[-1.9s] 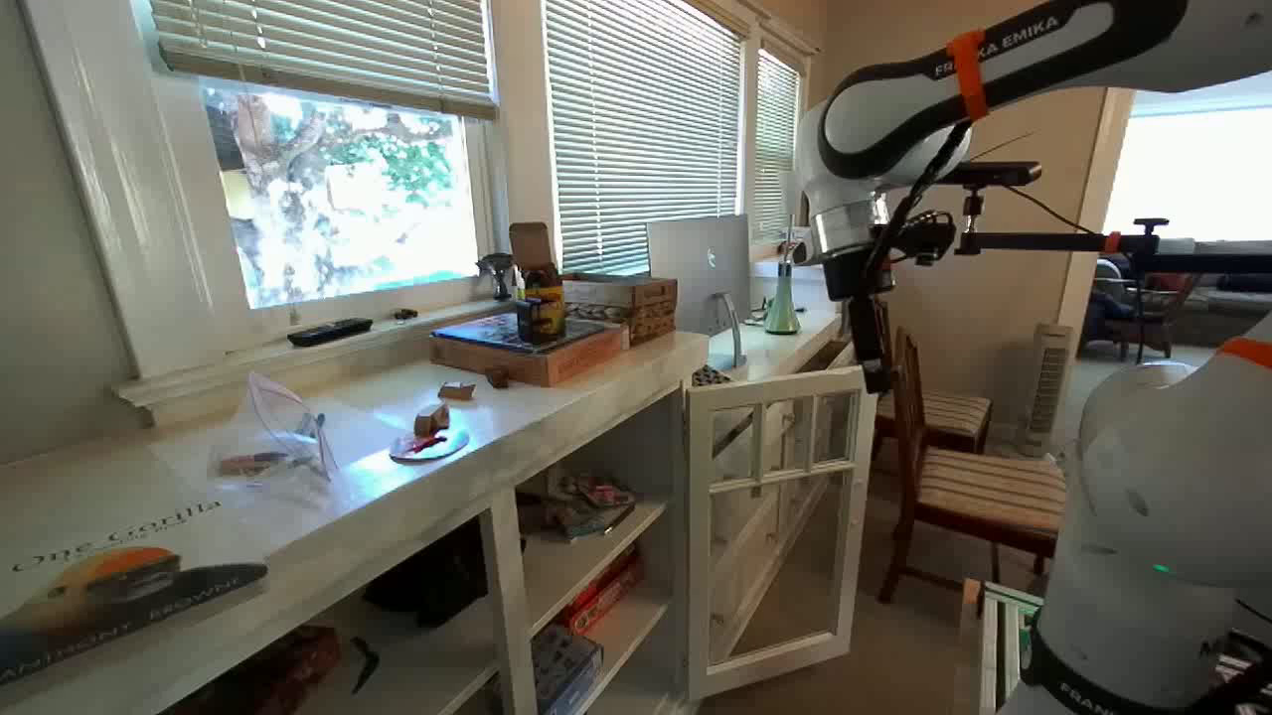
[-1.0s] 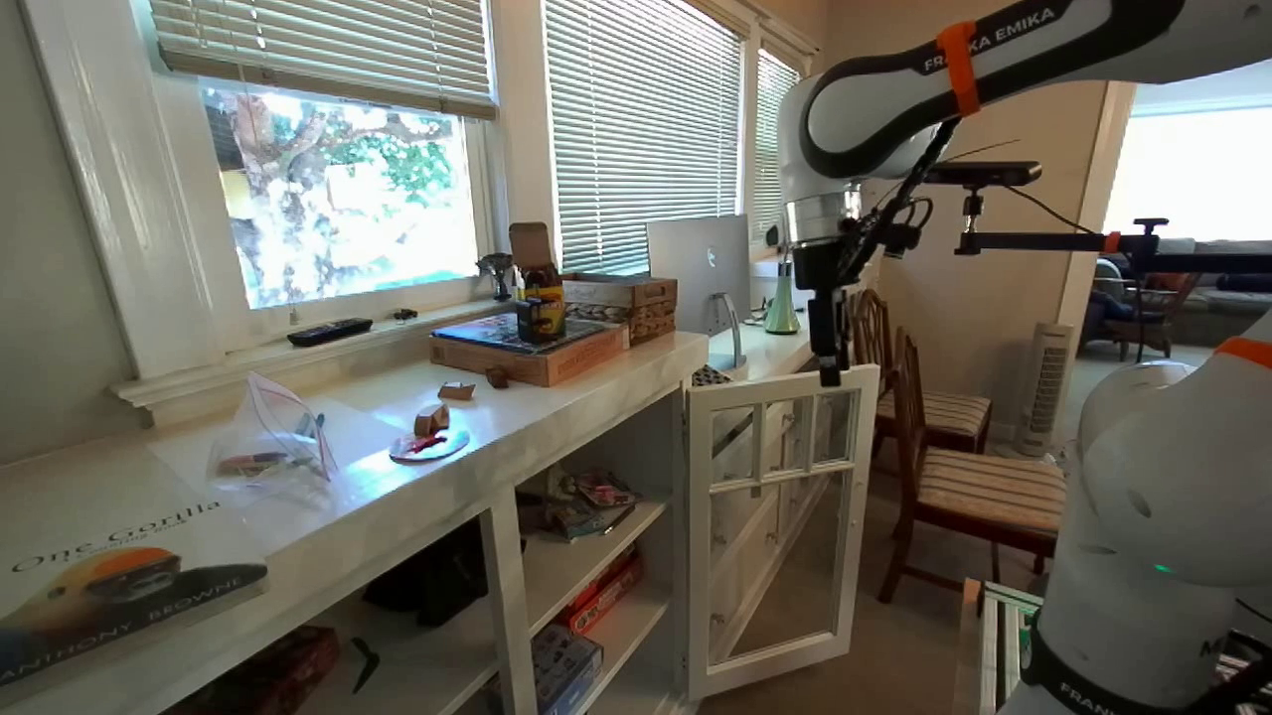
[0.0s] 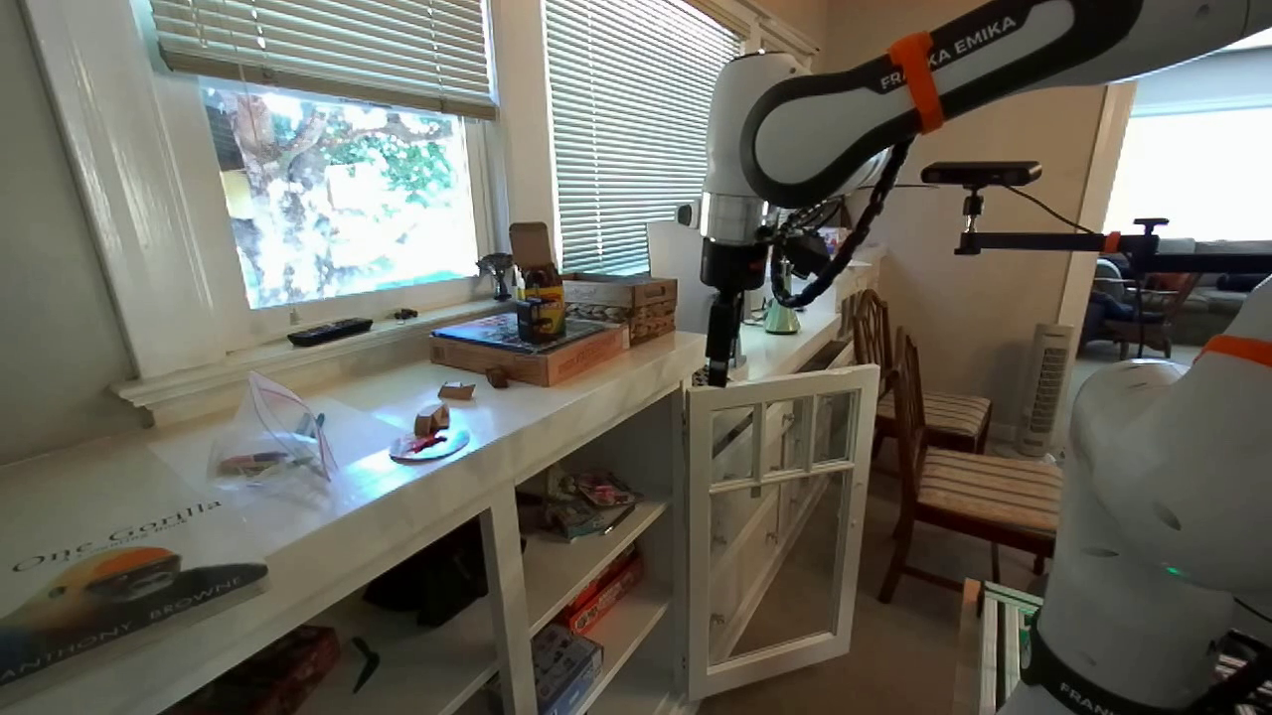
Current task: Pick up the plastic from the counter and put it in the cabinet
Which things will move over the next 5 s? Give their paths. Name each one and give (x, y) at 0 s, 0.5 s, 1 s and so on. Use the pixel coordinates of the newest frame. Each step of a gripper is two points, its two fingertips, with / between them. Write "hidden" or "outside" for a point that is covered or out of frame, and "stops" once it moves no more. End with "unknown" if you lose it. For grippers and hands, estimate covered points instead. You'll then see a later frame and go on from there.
gripper: (725, 358)/(718, 385) (688, 336)/(679, 367) (629, 347)/(613, 372) (576, 361)/(553, 385) (566, 364)/(543, 389) (570, 359)/(536, 381) (530, 358)/(488, 379) (477, 368)/(431, 391) (424, 374)/(373, 397) (381, 383)/(325, 407) (361, 396)/(303, 421)

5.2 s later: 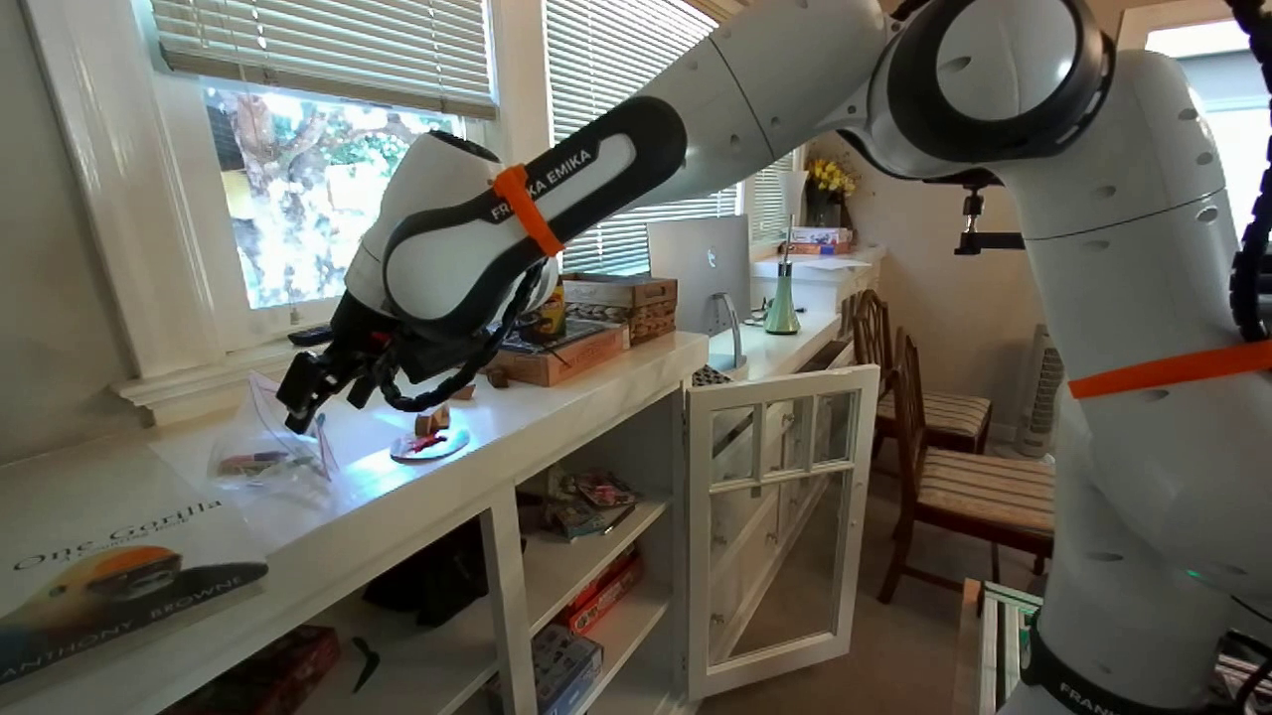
clear plastic zip bag: (274, 445) (276, 446) (279, 442) (289, 432) (330, 437) (382, 454) (446, 476) (550, 502) (578, 528) (589, 535) (603, 538)
gripper: (354, 404)/(298, 429) (328, 424)/(306, 434) (318, 442)/(317, 443) (328, 423)/(327, 424) (369, 422)/(368, 423) (421, 431)/(420, 432) (485, 444)/(484, 445) (550, 465)/(549, 466) (586, 481)/(585, 481) (594, 495)/(593, 495) (611, 510)/(610, 511)

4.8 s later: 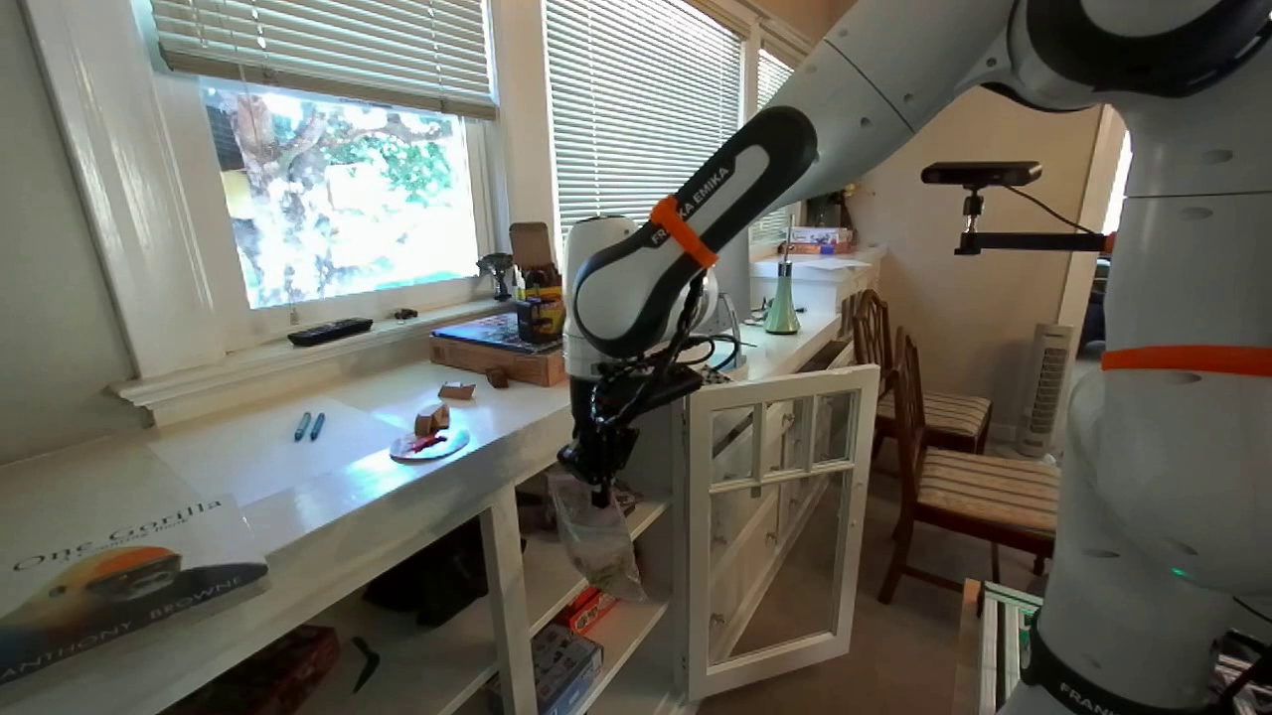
clear plastic zip bag: (598, 536) (609, 542) (616, 547) (623, 553) (619, 551) (618, 552) (618, 552) (615, 555) (611, 561) (606, 571) (606, 576)
gripper: (602, 504)/(602, 505) (621, 514)/(620, 514) (622, 512)/(621, 512) (630, 518)/(629, 518) (630, 522)/(629, 523) (629, 522)/(628, 522) (631, 521)/(631, 521) (631, 518)/(630, 519) (622, 515)/(622, 516) (619, 527)/(618, 527) (620, 532)/(619, 533)

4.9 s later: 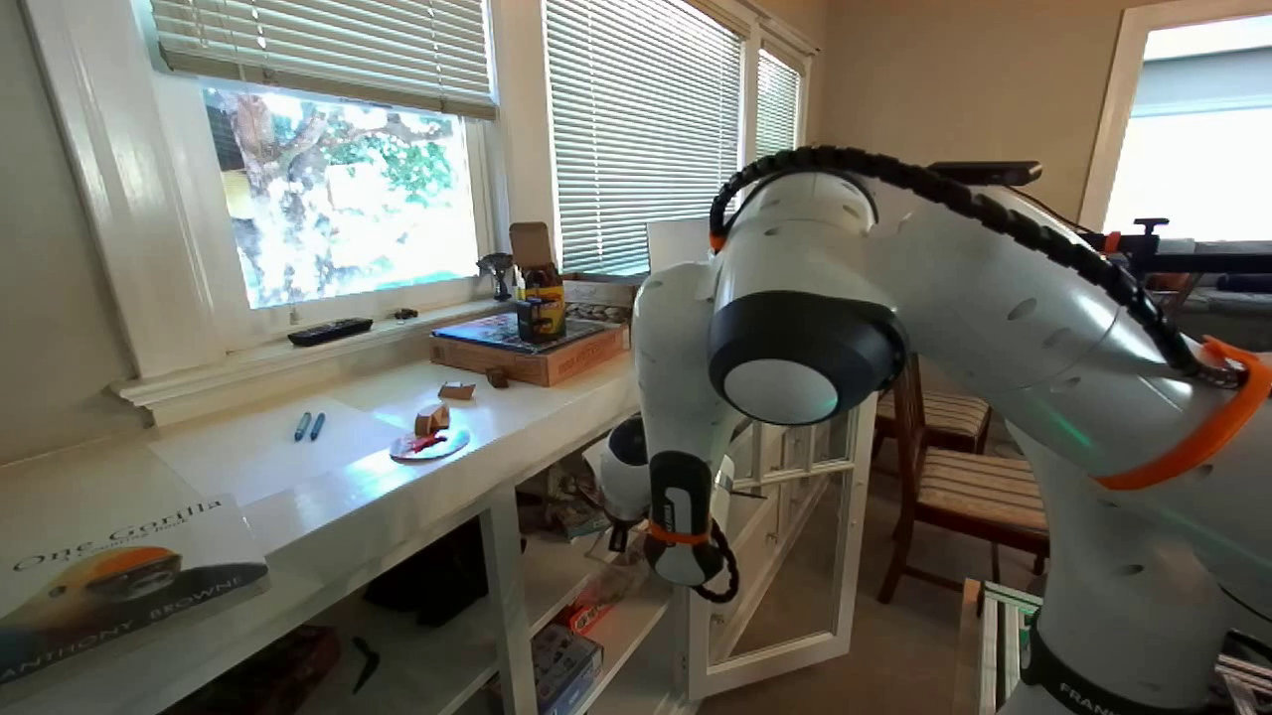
clear plastic zip bag: (606, 576) (606, 575) (605, 573) (597, 565) (579, 550) (569, 546) (560, 544) stops
gripper: (620, 532)/(620, 533) (619, 533)/(619, 534) (619, 533)/(619, 534) (611, 523)/(611, 524) (594, 513)/(594, 514) (581, 506)/(581, 507) (578, 524)/(578, 525) (583, 533)/(583, 534) (579, 525)/(579, 525) (575, 519)/(575, 520) (572, 514)/(572, 514)

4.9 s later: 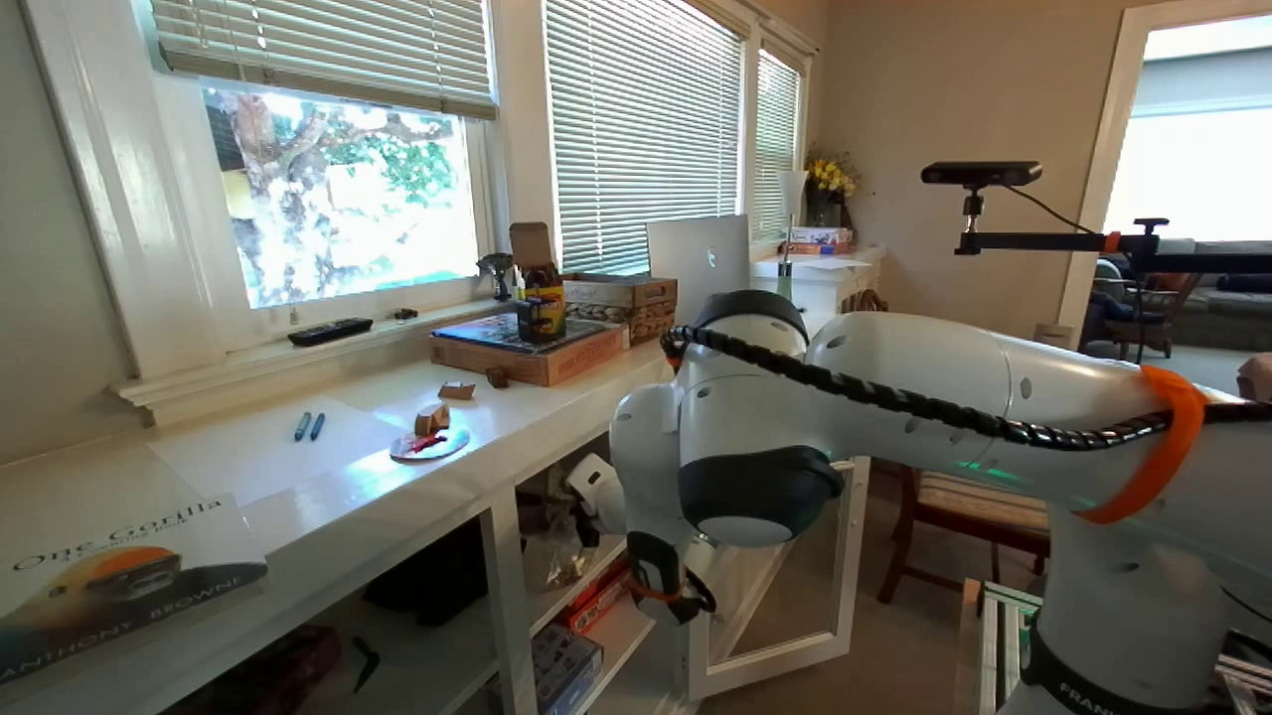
gripper: (572, 514)/(572, 515) (570, 510)/(570, 511) (570, 510)/(570, 511) (570, 500)/(571, 517) (573, 484)/(573, 527) (573, 480)/(573, 527) (578, 482)/(578, 529) (579, 488)/(580, 536) (590, 491)/(593, 539) (603, 489)/(605, 537) (612, 484)/(612, 532)

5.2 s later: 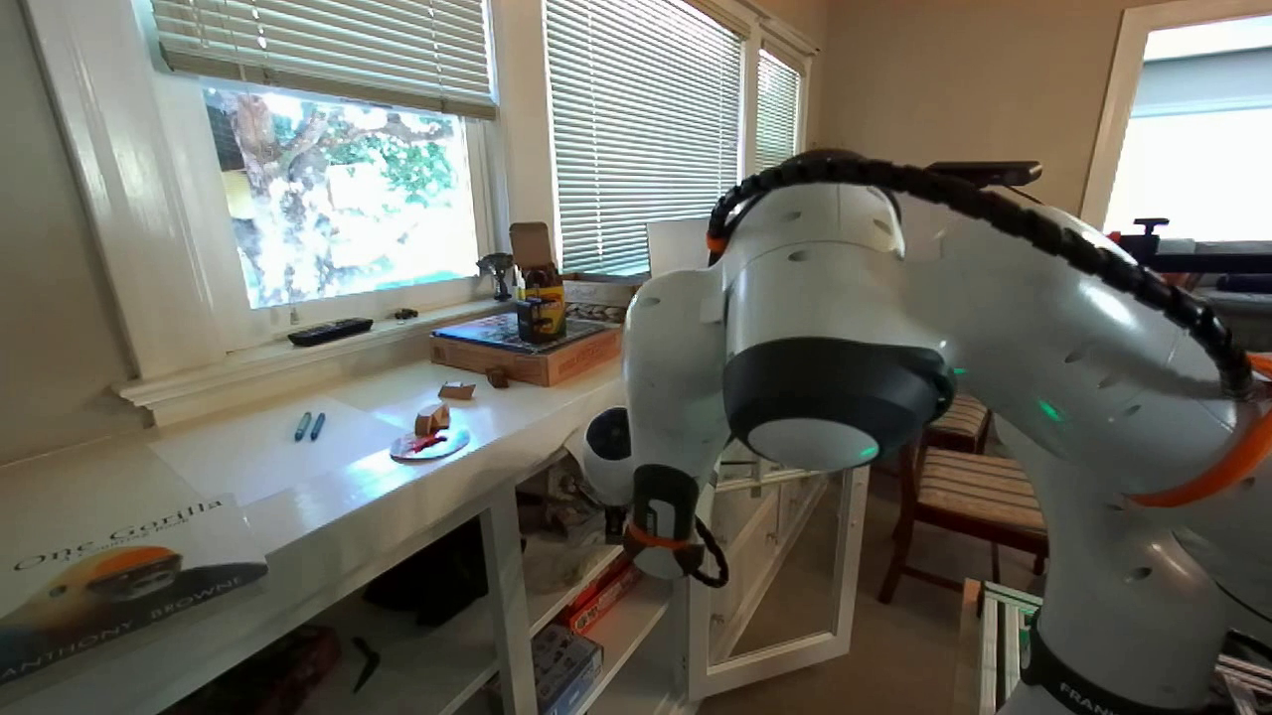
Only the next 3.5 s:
gripper: (617, 484)/(615, 532) (638, 479)/(627, 525) (648, 478)/(627, 523) (634, 473)/(604, 514) (629, 467)/(595, 504) (635, 459)/(599, 495) (630, 453)/(591, 483) (623, 433)/(584, 460)

